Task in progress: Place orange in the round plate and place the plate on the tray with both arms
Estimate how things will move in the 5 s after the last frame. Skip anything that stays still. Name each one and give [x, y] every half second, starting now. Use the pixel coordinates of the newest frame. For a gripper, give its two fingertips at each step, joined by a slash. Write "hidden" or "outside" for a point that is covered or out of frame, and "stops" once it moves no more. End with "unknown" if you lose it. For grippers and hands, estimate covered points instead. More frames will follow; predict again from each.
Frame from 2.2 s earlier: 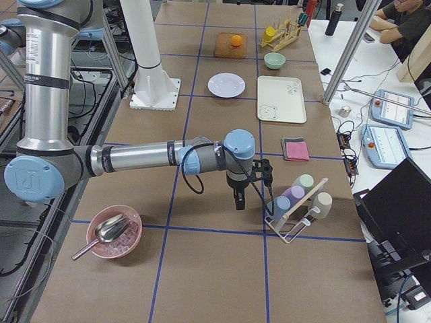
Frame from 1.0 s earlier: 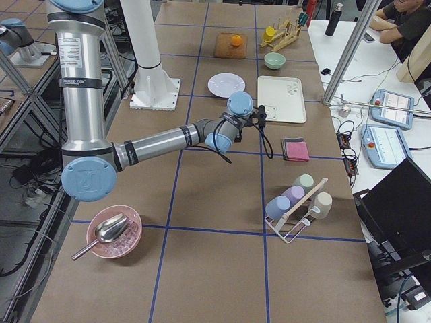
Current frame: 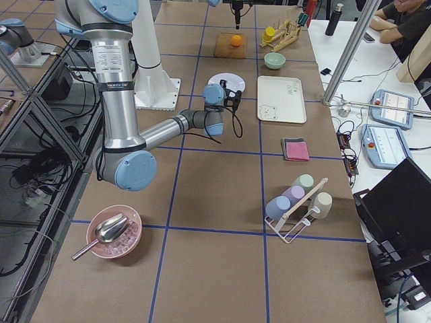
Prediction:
orange: [236, 40] [236, 40] [236, 41] [236, 41] [236, 42] [239, 46] [239, 55] [235, 65] [231, 76] [229, 80] [229, 80]
robot's left gripper: [237, 24]/[237, 30] [235, 33]/[236, 39] [235, 35]/[236, 41] [237, 38]/[238, 44] [237, 40]/[238, 45] [241, 43]/[243, 48] [238, 57]/[241, 62] [230, 68]/[233, 74] [229, 76]/[231, 82] [230, 75]/[233, 81] [231, 72]/[234, 79]
robot's right gripper: [224, 88]/[220, 105] [223, 86]/[218, 103] [220, 84]/[216, 101] [220, 84]/[216, 101] [220, 84]/[216, 101] [218, 82]/[215, 98] [221, 83]/[218, 98] stops

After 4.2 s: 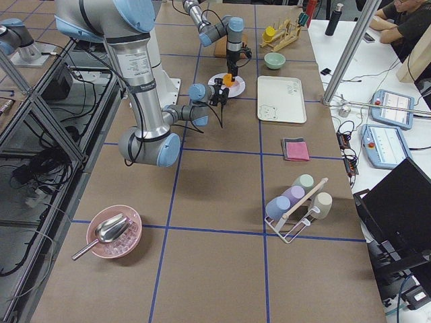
orange: [229, 80] [229, 80] [229, 80] [231, 79] [243, 73] [255, 67] [280, 79] [282, 86] [283, 92] [282, 95] [282, 96]
white round plate: [226, 85] [227, 84] [227, 83] [229, 82] [240, 75] [252, 68] [275, 79] [277, 86] [277, 92] [276, 95] [276, 96]
robot's left gripper: [229, 76]/[232, 82] [230, 74]/[233, 81] [232, 70]/[236, 76] [241, 52]/[244, 56] [245, 38]/[246, 42] [248, 29]/[248, 34] stops
robot's right gripper: [223, 85]/[220, 100] [223, 84]/[219, 99] [223, 83]/[220, 97] [225, 84]/[223, 90] [227, 82]/[227, 83] [243, 74]/[243, 74] [266, 83]/[266, 84] [268, 91]/[268, 91] [267, 93]/[265, 97] [254, 92]/[249, 105] [245, 87]/[242, 101]

